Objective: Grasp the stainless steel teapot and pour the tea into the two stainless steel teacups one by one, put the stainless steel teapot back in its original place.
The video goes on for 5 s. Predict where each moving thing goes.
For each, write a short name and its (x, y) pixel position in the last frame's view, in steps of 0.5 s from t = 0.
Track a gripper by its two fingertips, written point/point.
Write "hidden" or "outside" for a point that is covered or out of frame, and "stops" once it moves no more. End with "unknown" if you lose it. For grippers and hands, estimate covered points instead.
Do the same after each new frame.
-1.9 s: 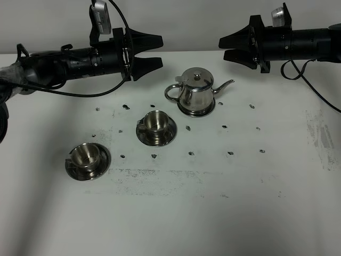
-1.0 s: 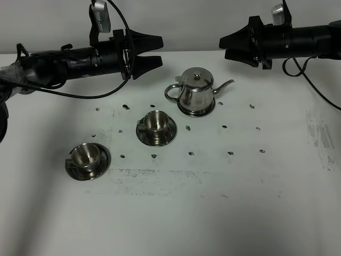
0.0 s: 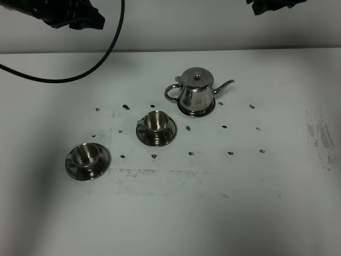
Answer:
right gripper: (254, 10)/(258, 12) (263, 22)/(268, 25) (264, 44)/(269, 48) (250, 78)/(254, 83) (228, 95)/(232, 99) (218, 96)/(222, 100) (213, 93)/(218, 97) (201, 89)/(205, 93) (171, 77)/(175, 80) (134, 65)/(138, 69) (141, 72)/(144, 75)

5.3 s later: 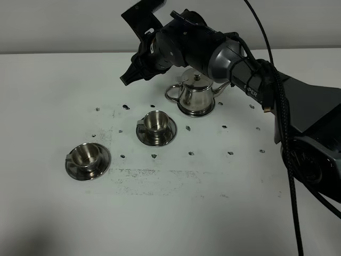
stainless steel teapot: (197, 91) (198, 91) (199, 91) (201, 91) (205, 92) stops
round steel teapot coaster: (196, 103) (197, 103) (199, 103) (201, 103) (205, 104) (205, 105) (205, 105) (205, 105) (205, 105) hidden (206, 106)
right gripper: (144, 76)/(148, 79) (152, 85)/(156, 88) (158, 93)/(161, 96) (166, 101)/(169, 104) (176, 108)/(179, 111) (174, 106)/(178, 109) (163, 101)/(166, 104) (172, 111)/(176, 115) (183, 120)/(187, 123) (199, 122)/(203, 125) (206, 125)/(210, 127)

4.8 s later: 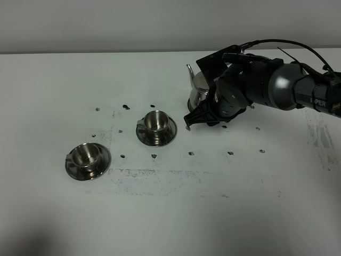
stainless steel teapot: (207, 93) (207, 93) (207, 93) (207, 93) (207, 93) (207, 93) (207, 93) (206, 93) (205, 92) (201, 84) (179, 79)
right gripper: (208, 122)/(212, 125) (202, 129)/(205, 131) (212, 103)/(218, 106) (215, 90)/(224, 92) (216, 91)/(227, 91) (216, 99)/(228, 96) (217, 106)/(229, 101) (219, 109)/(228, 104) (220, 106)/(224, 104) (217, 99)/(220, 97) (197, 94)/(200, 91)

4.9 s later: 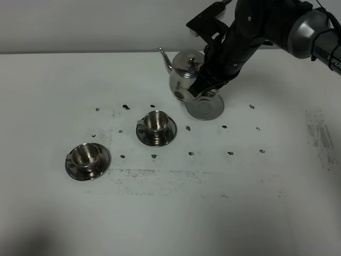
stainless steel teapot: (188, 76) (134, 95) (117, 117) (107, 125) (113, 130) (110, 133) (111, 135) (111, 140) (112, 148) (117, 146) (121, 141)
right gripper: (204, 91)/(207, 89) (159, 107)/(161, 103) (146, 124)/(147, 120) (135, 129)/(136, 125) (139, 134)/(139, 130) (135, 136)/(136, 132) (136, 137)/(136, 132) (136, 141)/(137, 137) (137, 148)/(137, 143) (143, 146)/(143, 141) (145, 140)/(145, 135)

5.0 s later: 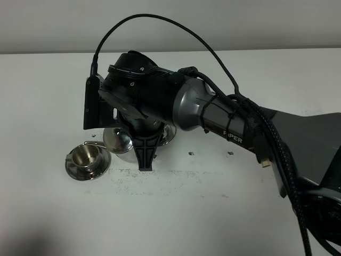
stainless steel teapot: (121, 141) (121, 140) (121, 140) (121, 138) (120, 136) (119, 136) (118, 135) (117, 132) (116, 131) stops
right gripper: (145, 140)/(145, 135) (145, 138)/(145, 134) (144, 136)/(144, 132) (144, 133)/(143, 129) (143, 130)/(142, 126) (142, 129)/(140, 124) (141, 127)/(139, 122) (138, 123)/(136, 119) (136, 120)/(135, 116) (135, 118)/(133, 114) (133, 119)/(131, 115)

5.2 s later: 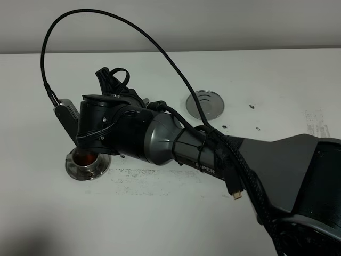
stainless steel teapot: (113, 132) (113, 132) (110, 131) (105, 129) (102, 132) (107, 154) (114, 168) (158, 125) (189, 89) (195, 87) (198, 93)
right gripper: (133, 119)/(131, 115) (132, 118)/(130, 114) (131, 120)/(129, 116) (130, 125)/(129, 121) (129, 133)/(129, 129) (132, 161)/(133, 157) (137, 180)/(139, 176) (183, 134)/(185, 130) (216, 94)/(217, 90) (221, 85)/(221, 81) (223, 86)/(222, 82)

